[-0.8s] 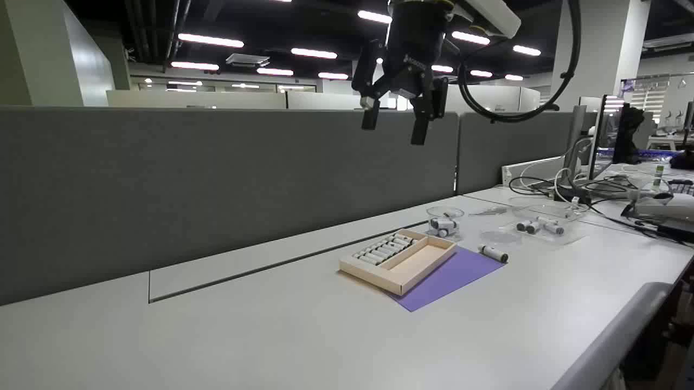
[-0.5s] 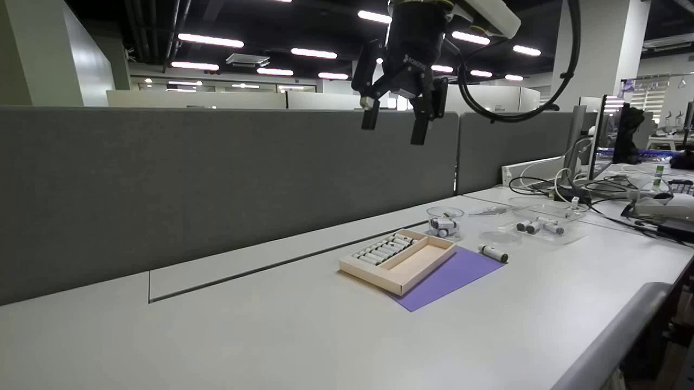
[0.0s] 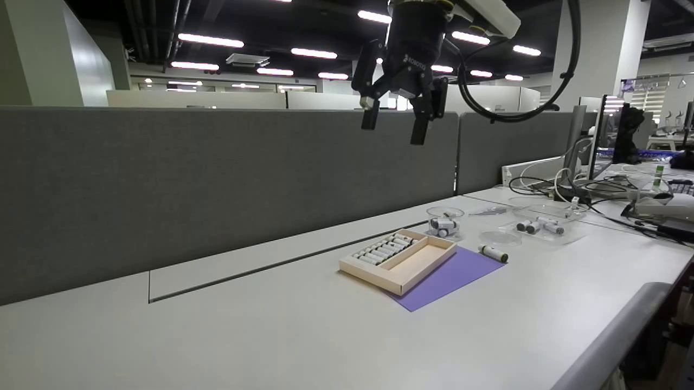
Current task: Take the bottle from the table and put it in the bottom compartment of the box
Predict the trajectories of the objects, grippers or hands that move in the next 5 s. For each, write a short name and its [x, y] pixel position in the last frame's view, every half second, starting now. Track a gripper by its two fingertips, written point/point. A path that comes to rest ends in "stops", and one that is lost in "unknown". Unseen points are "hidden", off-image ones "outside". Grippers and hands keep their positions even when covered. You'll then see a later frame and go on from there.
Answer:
small white bottle with dark cap: [493, 253] [493, 253] [493, 253] [493, 253] [493, 253] [493, 253] [493, 253] [493, 253] [493, 253] [497, 245] [501, 234]
gripper: [414, 143]/[370, 130] [414, 143]/[370, 130] [406, 142]/[364, 129] [419, 168]/[388, 166] [487, 190]/[460, 197] [482, 190]/[455, 197] [497, 210]/[470, 218] [505, 234]/[477, 240] [500, 247]/[474, 252] [492, 250]/[481, 252] [502, 235]/[496, 235]

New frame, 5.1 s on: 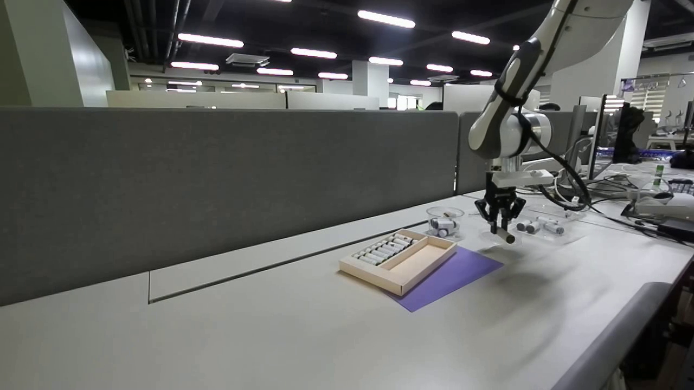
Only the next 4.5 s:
small white bottle with dark cap: [502, 233] [464, 217] [426, 224] [413, 246] [410, 252] [411, 256] [413, 259] [414, 262] [417, 266] [418, 268]
gripper: [502, 231]/[496, 232] [467, 213]/[461, 213] [422, 220]/[417, 221] [407, 241]/[402, 242] [404, 247]/[399, 248] [406, 253]/[402, 254] [412, 256]/[403, 259] [410, 259]/[406, 261] [414, 264]/[410, 265] [419, 254]/[405, 258]

